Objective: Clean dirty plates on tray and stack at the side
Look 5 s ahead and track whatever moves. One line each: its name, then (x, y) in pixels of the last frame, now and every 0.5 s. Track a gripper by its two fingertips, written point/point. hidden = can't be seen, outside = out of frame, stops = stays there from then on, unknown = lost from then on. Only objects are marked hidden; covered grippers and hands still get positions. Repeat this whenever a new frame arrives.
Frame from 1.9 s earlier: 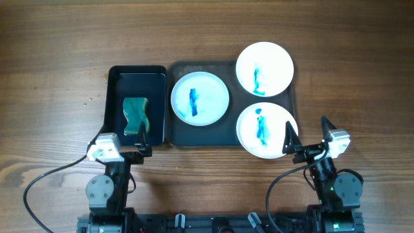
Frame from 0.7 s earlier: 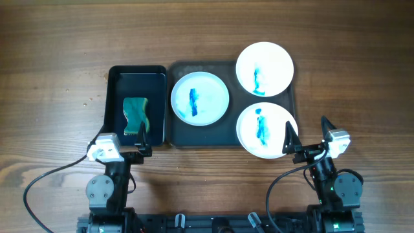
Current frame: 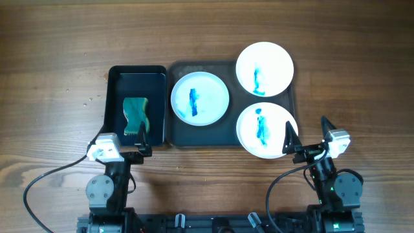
robot's left gripper: (106, 126)/(140, 123) (106, 126)/(140, 123) (106, 126)/(140, 123) (106, 125)/(140, 123) (111, 117)/(144, 115) (118, 96)/(151, 91) (109, 95)/(141, 85) (97, 102)/(125, 90) (103, 108)/(127, 98) (124, 116)/(142, 113) (136, 120)/(138, 120)
robot's right gripper: (289, 122)/(321, 117) (289, 122)/(321, 117) (289, 122)/(321, 117) (290, 122)/(323, 116) (284, 114)/(316, 107) (274, 64)/(303, 64) (229, 84)/(251, 83) (223, 98)/(233, 99) (227, 98)/(227, 98) stops

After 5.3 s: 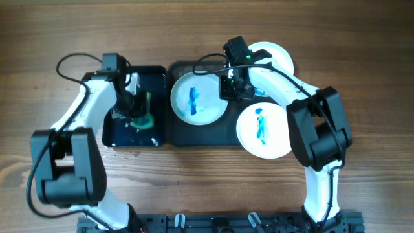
green sponge: (143, 113) (174, 93) (198, 106) (191, 91) (191, 96) (190, 101) (189, 106) (197, 92) (186, 85) (174, 78) (142, 72)
pale blue plate: (199, 98) (199, 98) (199, 98) (197, 88) (197, 94) (196, 99) (196, 105) (195, 93) (197, 95) (198, 98) (209, 90)
robot's left gripper: (143, 112)/(143, 112) (186, 84)/(186, 84) (200, 109)/(200, 109) (188, 89)/(189, 89) (195, 88)/(195, 88) (202, 94)/(202, 94) (192, 111)/(192, 111) (194, 94)/(194, 94) (210, 112)/(210, 112) (175, 83)/(175, 83) (131, 71)/(131, 71)
robot's right gripper: (226, 99)/(226, 99) (225, 100)/(225, 100) (225, 100)/(226, 100) (221, 97)/(221, 97) (221, 98)/(221, 98) (221, 100)/(221, 100) (221, 102)/(221, 102) (220, 101)/(221, 101) (221, 102)/(221, 102) (221, 103)/(221, 103) (243, 85)/(243, 85)

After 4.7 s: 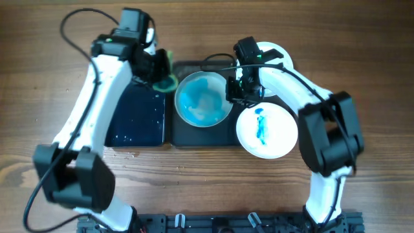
green sponge: (166, 74) (127, 71) (127, 71) (140, 72) (155, 71) (166, 71) (166, 71) (166, 71) (166, 71) (167, 72) (176, 83)
pale blue plate: (204, 99) (212, 83) (210, 67) (209, 83) (274, 90) (325, 95) stops
white plate: (267, 130) (267, 130) (267, 130) (267, 130) (267, 130) (267, 130) (267, 130) (267, 130) (259, 129) (220, 118) (204, 104)
robot's left gripper: (163, 74)/(163, 74) (123, 71)/(124, 71) (124, 71)/(124, 71) (138, 72)/(138, 72) (155, 71)/(155, 71) (164, 70)/(165, 70) (165, 69)/(165, 69) (165, 69)/(165, 69) (165, 69)/(165, 69) (164, 70)/(165, 70) (177, 81)/(177, 81)
robot's right gripper: (232, 101)/(233, 101) (242, 80)/(242, 80) (229, 70)/(229, 70) (240, 77)/(241, 76) (328, 85)/(328, 86) (349, 109)/(353, 112) (316, 109)/(323, 114) (296, 134)/(304, 137) (294, 142)/(294, 142) (248, 113)/(248, 113) (232, 108)/(232, 108)

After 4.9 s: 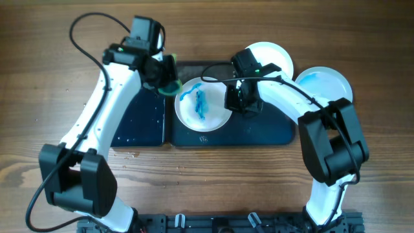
green sponge: (170, 78) (197, 102) (208, 103) (197, 104) (194, 106) (194, 107) (202, 100) (200, 100) (199, 101) (171, 85) (164, 82)
white plate: (204, 104) (204, 104) (205, 101) (199, 108) (198, 108) (197, 107) (198, 105) (196, 104) (195, 105) (195, 105) (204, 99)
robot's left gripper: (170, 78)/(170, 78) (197, 102)/(197, 102) (210, 103)/(210, 103) (194, 106)/(195, 106) (208, 105)/(208, 105) (191, 119)/(191, 119) (201, 98)/(201, 98) (197, 126)/(198, 126) (196, 102)/(196, 102) (166, 80)/(166, 80) (159, 77)/(159, 77)
robot's right gripper: (231, 109)/(232, 109) (231, 108)/(231, 109) (232, 108)/(232, 108) (227, 110)/(228, 110) (228, 110)/(228, 110) (226, 110)/(226, 110) (227, 108)/(227, 108) (225, 110)/(226, 110) (225, 108)/(225, 108) stops

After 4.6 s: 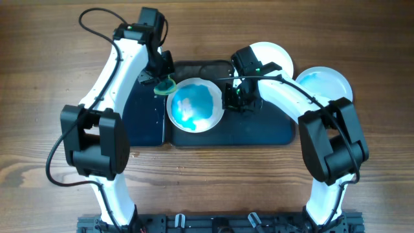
green sponge: (165, 82) (164, 81) (162, 81) (162, 80) (162, 80) (162, 80) (162, 80) (162, 80) (162, 80) (165, 83) (181, 94)
white plate: (195, 105) (206, 98) (217, 90) (223, 76) (225, 76) (254, 86) (314, 94) (325, 92) stops
white plate: (265, 69) (265, 69) (266, 69) (267, 69) (267, 69) (267, 69) (267, 69) (266, 69) (265, 69) (258, 73) (236, 88)
robot's right gripper: (224, 108)/(227, 108) (223, 107)/(223, 107) (253, 80)/(253, 80) (243, 76)/(243, 76) (243, 79)/(243, 79) (311, 77)/(312, 77) (368, 107)/(369, 108) (335, 73)/(346, 80) (282, 69)/(295, 69) (289, 69)/(289, 69) (268, 97)/(269, 97)

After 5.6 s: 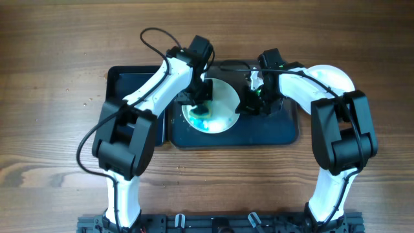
green sponge: (201, 108) (202, 113) (209, 111) (211, 111) (216, 109) (221, 107) (193, 96) (187, 90) stops
white plate: (211, 106) (211, 105) (211, 103) (209, 106) (209, 106) (209, 106) (216, 107) (237, 96) (262, 75) (251, 85) (316, 79)
robot's left gripper: (202, 104)/(202, 104) (213, 119)/(213, 119) (195, 103)/(195, 103) (225, 108)/(225, 108) (193, 107)/(193, 107) (222, 109)/(222, 109) (187, 94)/(188, 94) (186, 82)/(186, 82) stops
robot's right gripper: (237, 113)/(237, 113) (236, 113)/(236, 113) (236, 111)/(236, 111) (236, 112)/(236, 112) (234, 113)/(234, 113) (236, 112)/(236, 112) (238, 112)/(239, 112) (269, 92)/(269, 92) (287, 77)/(287, 77) (276, 81)/(276, 81) (355, 87)/(355, 88)

